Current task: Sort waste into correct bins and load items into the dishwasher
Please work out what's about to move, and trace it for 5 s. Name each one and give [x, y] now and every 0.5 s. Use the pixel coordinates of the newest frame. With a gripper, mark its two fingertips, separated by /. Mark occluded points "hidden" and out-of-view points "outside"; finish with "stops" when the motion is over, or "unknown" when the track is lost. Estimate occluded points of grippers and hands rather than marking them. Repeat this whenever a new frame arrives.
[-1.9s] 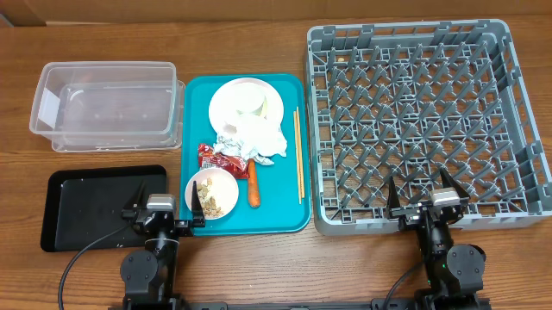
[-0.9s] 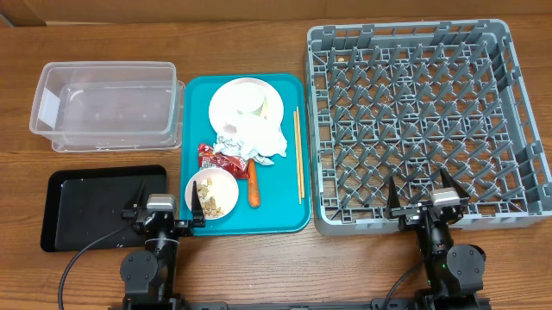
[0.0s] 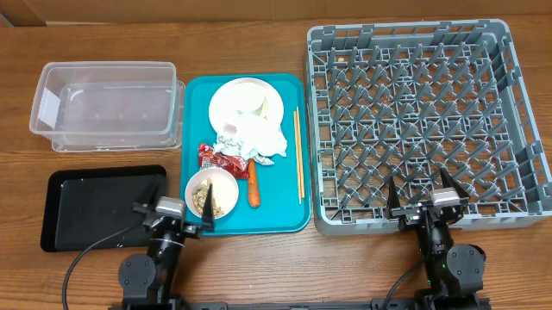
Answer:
robot's left gripper: [164, 175]/[211, 185] [155, 153]/[208, 171] [183, 123]/[226, 141] [188, 177]/[214, 172] [207, 185]/[231, 181] [218, 193]/[237, 191] [220, 189]/[239, 187] [228, 192]/[247, 191] [218, 185]/[239, 184] [244, 176]/[263, 175] [245, 186]/[262, 184]

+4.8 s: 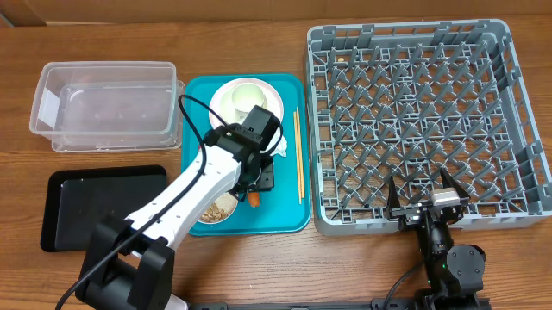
orange carrot: [253, 183] [253, 183] [253, 183] [251, 179] [249, 176] [245, 164] [188, 144] [105, 173] [104, 190] [115, 195] [117, 182]
robot's left gripper: [245, 185]/[261, 183] [242, 185]/[260, 183] [240, 185]/[260, 182] [241, 188]/[255, 186] [243, 186]/[251, 185] [240, 176]/[249, 176] [181, 143]/[189, 139] [94, 175]/[99, 167] [115, 202]/[117, 194] [124, 201]/[125, 193] [122, 192]/[124, 176]

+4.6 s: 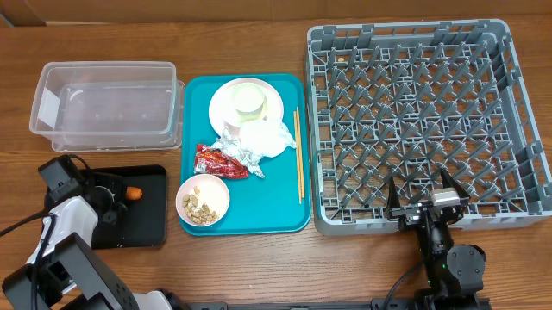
orange carrot: [116, 192] [118, 178] [119, 168] [119, 168] hidden [119, 168] [119, 168] [119, 168] [119, 168] [119, 168] hidden
small pale pink bowl: [203, 200] [203, 200] [203, 200] [203, 200] [203, 200] [203, 200] [203, 200] [202, 197] [199, 183] [173, 164] [141, 163]
rice and peanut scraps: [201, 206] [201, 206] [201, 206] [201, 206] [201, 206] [201, 206] [201, 206] [200, 203] [197, 190] [172, 172] [140, 171]
black tray: [104, 208] [106, 201] [108, 196] stops
robot's left gripper: [122, 196]/[123, 188] [124, 186]/[126, 171] [133, 179]/[135, 159] [115, 185]/[123, 160] [192, 190]/[216, 178] [219, 206]/[240, 204] [223, 205]/[238, 204] [226, 202]/[227, 202] [228, 181]/[228, 181] [201, 163]/[201, 163] [162, 157]/[162, 157]

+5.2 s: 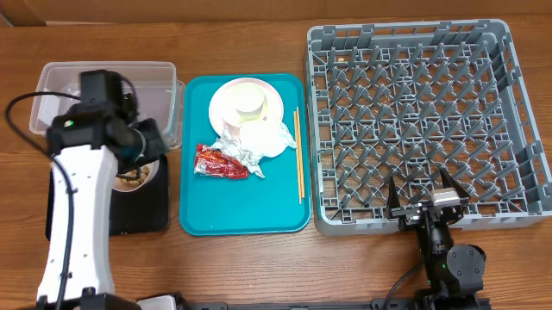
small pale pink bowl: [131, 164] [120, 183] [110, 197] [115, 181] [116, 173] [109, 175] [105, 177] [109, 170] [110, 165] stops
rice and peanut scraps: [129, 171] [119, 189] [110, 204] [115, 194] [118, 194] [115, 206] [114, 214] [116, 212] [120, 209] stops
robot's left gripper: [154, 151]/[155, 151] [132, 167]/[132, 167] [117, 182]/[117, 182] [121, 168]/[121, 168] [127, 164]/[127, 164] [111, 171]/[111, 171] [110, 170]/[110, 170] [110, 165]/[110, 165] stops

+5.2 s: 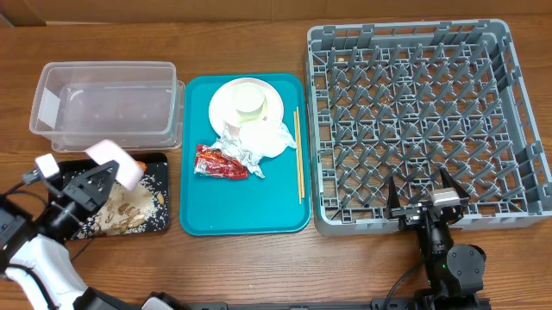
small pale pink bowl: [115, 165] [161, 173] [207, 180] [253, 188] [254, 192] [255, 196] stops
robot's left gripper: [117, 163]/[117, 163] [177, 155]/[177, 155] [244, 186]/[244, 186] [268, 188]/[270, 189] [278, 193]/[285, 194] [240, 152]/[258, 154] [203, 154]/[226, 149] [205, 163]/[224, 158] [208, 161]/[225, 157] [211, 161]/[223, 157] [217, 167]/[217, 167]

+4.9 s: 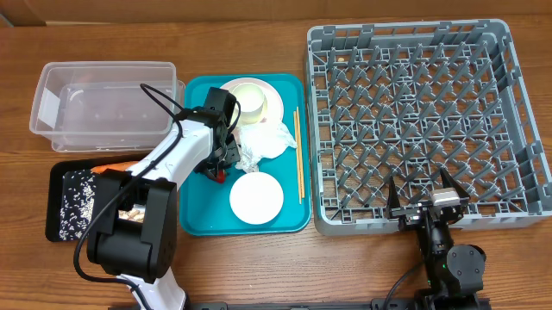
red snack wrapper: [211, 166] [208, 152] [165, 98] [112, 96] [103, 122] stops
robot's left gripper: [216, 165]/[219, 164] [214, 148]/[214, 148] [168, 89]/[168, 89] [113, 86]/[113, 86] [96, 106]/[112, 85] [122, 110]/[155, 79] [182, 121]/[208, 110] [213, 138]/[226, 133] [214, 148]/[231, 139] [212, 153]/[230, 141] [213, 153]/[234, 139]

